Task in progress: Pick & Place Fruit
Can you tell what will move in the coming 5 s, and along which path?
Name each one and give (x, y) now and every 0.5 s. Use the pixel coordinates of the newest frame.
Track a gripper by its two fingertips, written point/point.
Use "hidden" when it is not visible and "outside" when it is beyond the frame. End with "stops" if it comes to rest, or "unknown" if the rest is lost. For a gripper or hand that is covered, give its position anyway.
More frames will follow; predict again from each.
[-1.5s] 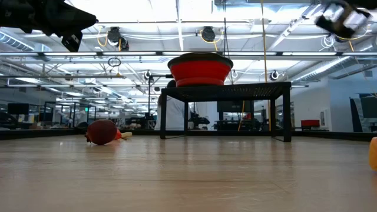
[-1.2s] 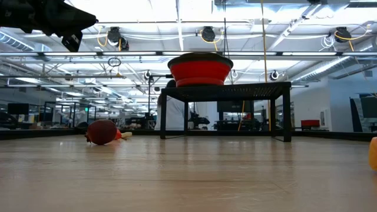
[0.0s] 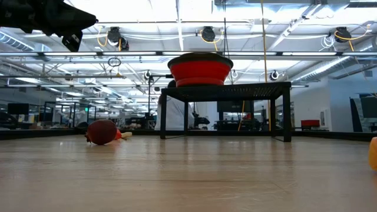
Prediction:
small orange fruit: hidden hidden hidden (232, 20) (224, 35) (216, 49) hidden hidden hidden hidden hidden
robot's left gripper: (97, 20)/(96, 19) (97, 20)/(96, 19) (99, 23)/(98, 21) (102, 27)/(101, 26) stops
robot's right gripper: outside outside (236, 4)/(238, 0) (231, 20)/(233, 17) (222, 39)/(223, 38) (213, 52)/(214, 52) (210, 59)/(210, 60) (210, 59)/(211, 61) (211, 59)/(211, 60) (211, 58)/(211, 61) (214, 43)/(214, 45)

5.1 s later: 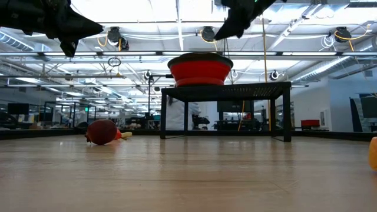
robot's left gripper: (103, 29)/(103, 28) (103, 29)/(103, 28) (103, 29)/(103, 28) (103, 29)/(102, 28) (113, 34)/(113, 33) (111, 65)/(110, 63) (106, 92)/(106, 91) (108, 101)/(107, 96) (110, 108)/(110, 98) (113, 117)/(112, 111) (113, 130)/(112, 130)
robot's right gripper: (216, 37)/(216, 38) (242, 29)/(242, 29) (265, 24)/(265, 24) (281, 36)/(281, 37) (288, 45)/(288, 45) (290, 47)/(290, 47) (292, 44)/(292, 44) stops

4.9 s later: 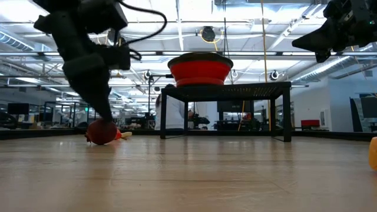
dark red pomegranate: (102, 132) (102, 132) (102, 132) (123, 70) hidden hidden hidden hidden hidden hidden hidden
robot's left gripper: (114, 122)/(113, 121) (110, 144)/(108, 148) (110, 144)/(108, 146) (130, 97)/(129, 91) outside outside outside outside outside outside outside

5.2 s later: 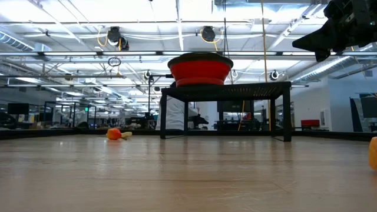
dark red pomegranate: hidden (204, 4) (204, 25) (203, 50) hidden hidden hidden hidden hidden hidden hidden
robot's left gripper: outside (206, 3)/outside (209, 31)/(216, 26) (206, 53)/(213, 48) (207, 65)/(214, 61) (203, 68)/(210, 64) (200, 70)/(208, 66) (198, 55)/(207, 50) (166, 38)/(174, 34) (124, 52)/(136, 51) (105, 56)/(121, 56)

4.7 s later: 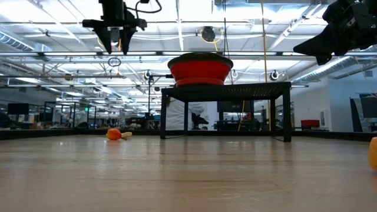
small red-orange apple: (114, 134) (114, 134) (114, 134) (114, 134) (114, 134) (114, 134) (114, 134) (113, 134) (112, 134) (114, 128) (121, 96)
robot's left gripper: (111, 55)/(125, 55) (100, 61)/(117, 61) (94, 97)/(112, 98) (101, 119)/(121, 117) (105, 125)/(125, 122) (102, 132)/(123, 129) (102, 135)/(123, 131) (102, 141)/(123, 137) (104, 141)/(120, 138) (109, 136)/(119, 134) (120, 105)/(128, 102)

